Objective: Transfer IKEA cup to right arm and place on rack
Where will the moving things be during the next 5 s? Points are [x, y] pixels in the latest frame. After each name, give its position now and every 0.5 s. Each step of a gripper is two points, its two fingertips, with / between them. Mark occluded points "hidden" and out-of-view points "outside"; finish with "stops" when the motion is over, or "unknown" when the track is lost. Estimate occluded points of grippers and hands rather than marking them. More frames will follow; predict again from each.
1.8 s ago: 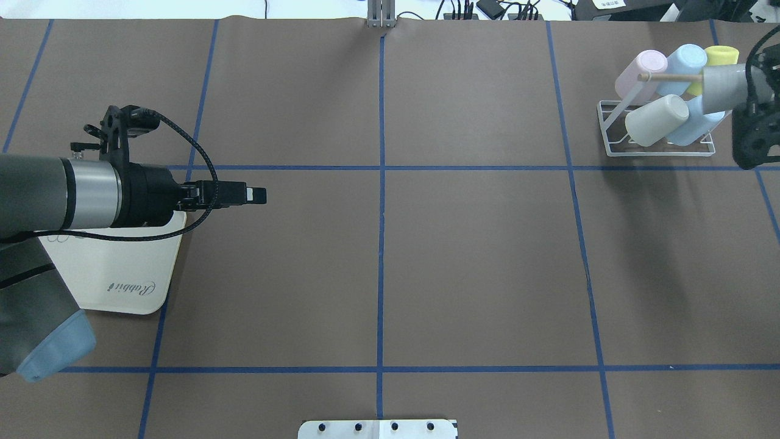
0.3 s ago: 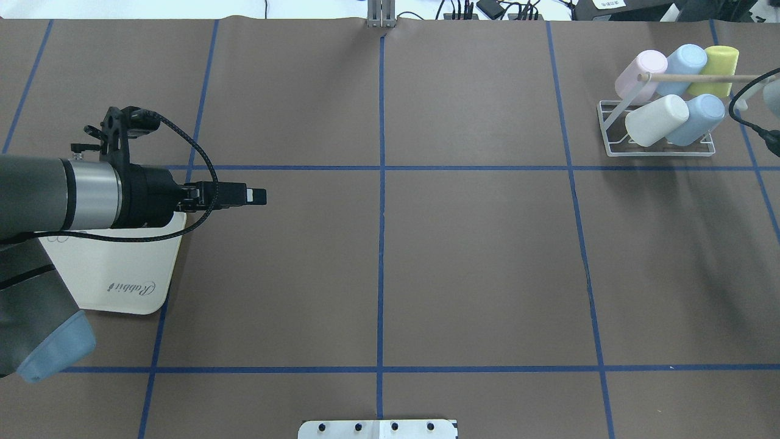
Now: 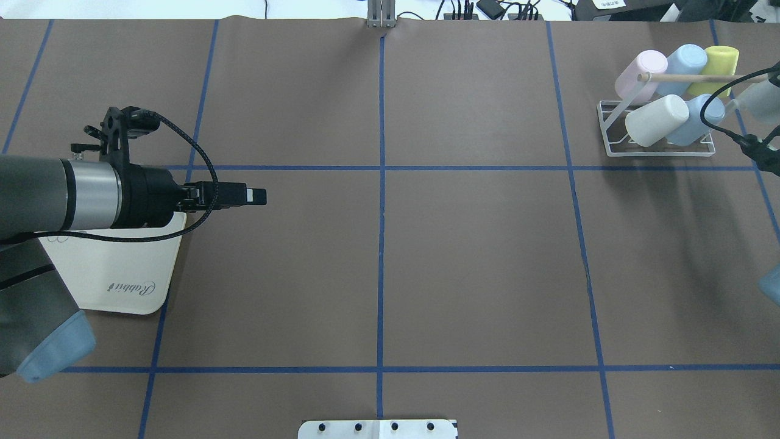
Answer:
grey cup: [760, 100] [751, 101] [745, 101] [740, 100] [735, 99] [732, 111] hidden hidden hidden hidden hidden
robot's left gripper: [230, 200]/[263, 197] [229, 200]/[262, 197] [228, 201]/[262, 198] [228, 201]/[262, 198] [229, 202]/[262, 199] [230, 203]/[263, 200] [230, 203]/[263, 200] [230, 203]/[263, 200] [229, 201]/[262, 198] [182, 183]/[216, 187] [35, 136]/[76, 159]
robot's right gripper: outside outside/[771, 67] outside/[762, 70] outside/[757, 68] outside/[754, 64] outside/[749, 62] outside/[747, 58] [770, 89]/[742, 53] [715, 127]/[730, 77] [648, 130]/[690, 100] [634, 151]/[671, 134]

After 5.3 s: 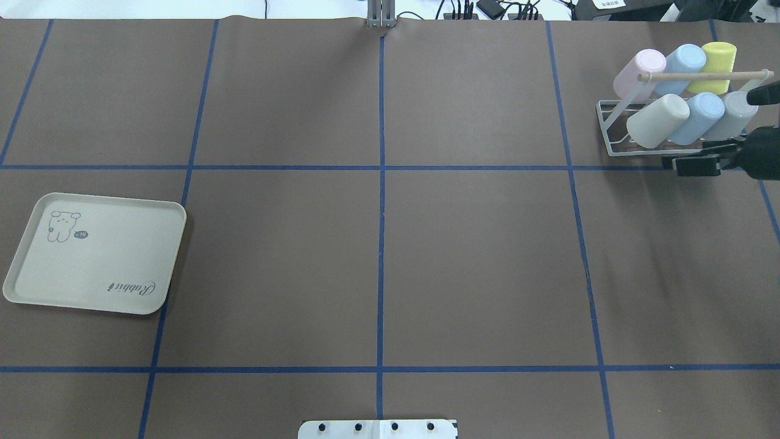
robot's right gripper: [660, 161]/[698, 147] [762, 154]/outside outside outside outside outside outside outside outside outside outside

